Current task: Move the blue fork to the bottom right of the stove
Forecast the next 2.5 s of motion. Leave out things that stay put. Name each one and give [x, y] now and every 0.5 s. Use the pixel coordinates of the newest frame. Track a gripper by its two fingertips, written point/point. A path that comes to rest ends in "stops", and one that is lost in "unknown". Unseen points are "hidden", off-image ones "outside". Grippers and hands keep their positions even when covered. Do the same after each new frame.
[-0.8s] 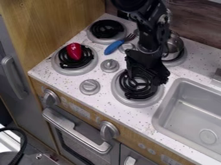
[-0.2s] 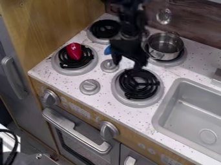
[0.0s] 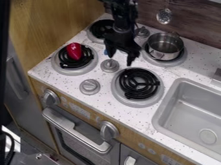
blue-handled fork: [119, 44] [119, 44] [119, 44] [119, 44] [123, 46] [129, 65]
black robot gripper: [111, 57]/[129, 65] [100, 50]/[117, 57] [100, 51]/[117, 57] [105, 50]/[115, 55] [109, 52]/[119, 56] [115, 72]/[126, 76]

